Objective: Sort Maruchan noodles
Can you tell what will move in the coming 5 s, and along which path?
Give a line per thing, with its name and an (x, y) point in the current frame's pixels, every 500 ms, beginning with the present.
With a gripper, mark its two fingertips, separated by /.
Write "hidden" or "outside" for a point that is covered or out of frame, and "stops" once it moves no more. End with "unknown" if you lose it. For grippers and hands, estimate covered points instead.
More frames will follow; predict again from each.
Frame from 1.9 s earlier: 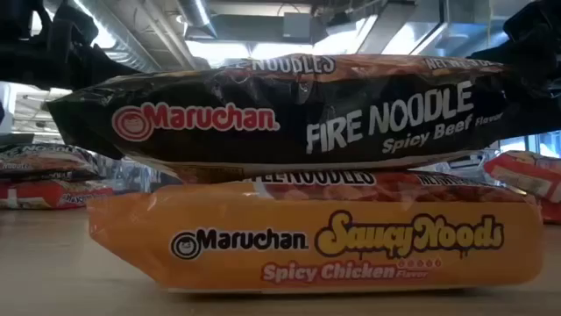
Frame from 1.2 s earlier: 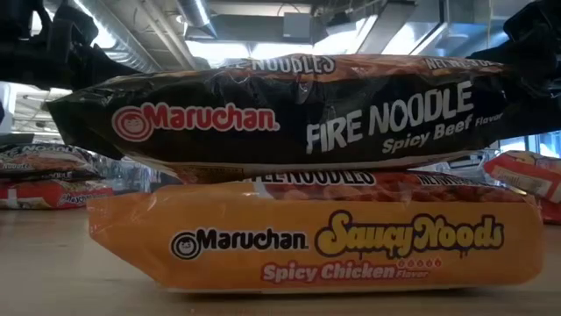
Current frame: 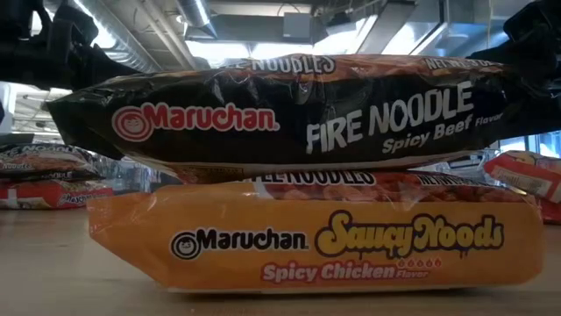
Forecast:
robot's left gripper: (152, 82)/(151, 80) (152, 79)/(152, 77) (148, 29)/(147, 25) (165, 19)/(164, 15) (224, 18)/(224, 14) (271, 33)/(273, 27) (293, 66)/(299, 55) (298, 116)/(304, 105) (287, 161)/(295, 154) (298, 161)/(307, 153) (305, 185)/(313, 177)
robot's right gripper: (473, 58)/(471, 60) (470, 57)/(468, 59) (451, 48)/(450, 49) (433, 40)/(432, 41) (419, 57)/(419, 58) (416, 50)/(411, 58) (403, 16)/(396, 36) (395, 14)/(389, 32) (394, 2)/(387, 20) stops

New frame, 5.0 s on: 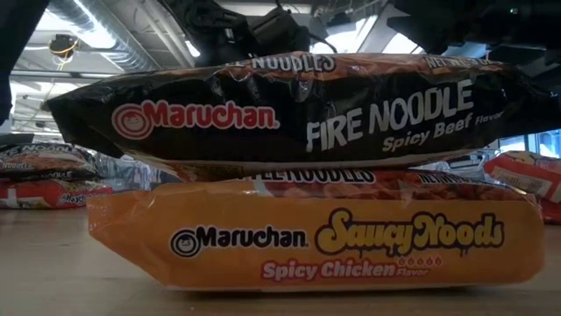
black Fire Noodle packet: hidden hidden hidden hidden (297, 54) (308, 35) stops
robot's left gripper: (305, 185)/(313, 177) (308, 204)/(311, 199) (312, 175)/(312, 175) (301, 72)/(301, 72) (302, 36)/(302, 36) (316, 15)/(316, 15) (319, 11)/(319, 10) outside outside (311, 46)/(318, 29) (309, 54)/(313, 45)
robot's right gripper: (394, 3)/(387, 20) (394, 4)/(387, 21) (394, 4)/(387, 22) (385, 21)/(381, 37) (335, 53)/(338, 71) (316, 47)/(317, 67) (316, 57)/(317, 64) (317, 61)/(318, 67) stops

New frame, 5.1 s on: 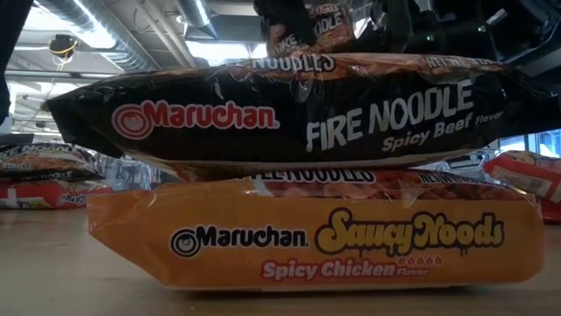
black Fire Noodle packet: (311, 34) (303, 48) (300, 70) hidden hidden hidden hidden hidden hidden hidden hidden
robot's left gripper: (310, 53)/(312, 46) (302, 57)/(302, 57) (301, 71)/(301, 71) (285, 87)/(286, 87) (299, 123)/(299, 123) (300, 165)/(301, 165) (300, 169)/(302, 169) (301, 165)/(303, 167) (302, 155)/(305, 158) (306, 118)/(309, 119) (255, 64)/(258, 62)
robot's right gripper: (317, 61)/(318, 68) (351, 38)/(351, 49) (363, 11)/(363, 19) (363, 14)/(364, 21) (365, 32)/(364, 37) (362, 43)/(361, 47) stops

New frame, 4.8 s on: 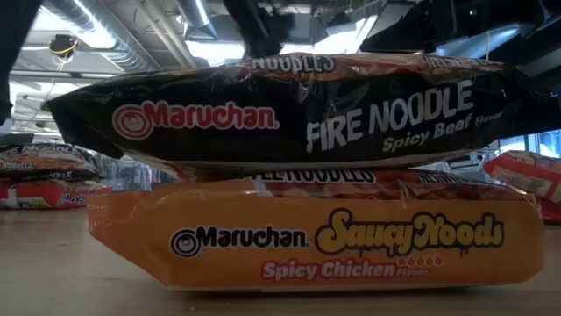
black Fire Noodle packet: (44, 162) (44, 162) (44, 162) (44, 162) (44, 162) (45, 163) (47, 157) (51, 137) (70, 112) (154, 78) (231, 67)
robot's left gripper: (278, 82)/(281, 82) (199, 52)/(201, 48) (143, 60)/(146, 56) (70, 88)/(78, 85) (40, 129)/(46, 128) (42, 152)/(48, 150) (49, 157)/(52, 156) (40, 144)/(40, 144) (74, 90)/(74, 90) (155, 60)/(155, 60) (228, 50)/(228, 50)
robot's right gripper: (362, 44)/(361, 48) (363, 43)/(361, 48) (362, 42)/(361, 46) (363, 39)/(360, 44) (364, 36)/(360, 42) (364, 36)/(360, 42) (364, 36)/(360, 42) (364, 37)/(360, 42) (359, 50)/(355, 56) (340, 82)/(342, 89) (338, 72)/(338, 84)

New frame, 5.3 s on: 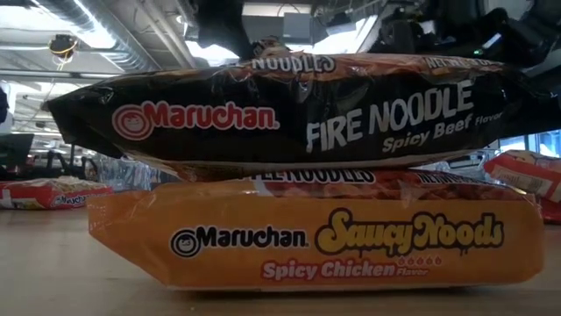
black Fire Noodle packet: (266, 68) (281, 69) (291, 67) (297, 65) (300, 64) (301, 64) (305, 66) (308, 67) (308, 68) (305, 67) (302, 67)
robot's left gripper: (254, 61)/(254, 61) (274, 66)/(274, 66) (275, 65)/(275, 65) (275, 65)/(275, 65) (286, 54)/(286, 54) (285, 55)/(285, 55) (269, 35)/(272, 29) (295, 28)/(300, 16) (301, 67)/(298, 59) (296, 78)/(293, 70) (292, 80)/(290, 77)
robot's right gripper: (325, 72)/(326, 87) (300, 60)/(302, 83) (292, 59)/(292, 85) (287, 53)/(288, 82) (282, 63)/(290, 86) (285, 76)/(288, 83) (303, 86)/(304, 89) (310, 90)/(310, 93) (309, 89)/(309, 91) (308, 80)/(307, 83) (310, 79)/(309, 84)

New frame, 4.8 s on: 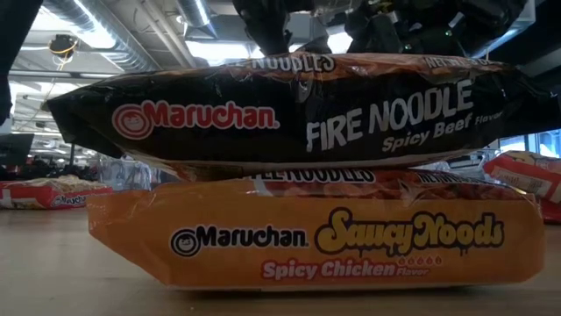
robot's left gripper: (293, 80)/(290, 75) (285, 72)/(284, 71) (289, 76)/(289, 76) (304, 104)/(304, 104) (304, 150)/(305, 150) (308, 155)/(309, 157) (305, 134)/(309, 137) (271, 77)/(274, 76) (200, 65)/(200, 60) (171, 113)/(162, 103) (130, 92)/(104, 68)
robot's right gripper: (307, 80)/(307, 83) (338, 58)/(337, 65) (362, 63)/(360, 69) (369, 93)/(368, 99) (374, 108)/(373, 113) (374, 110)/(373, 115) (373, 109)/(372, 114) (373, 109)/(372, 114) (376, 99)/(372, 109) (386, 71)/(377, 101) (442, 43)/(420, 103)

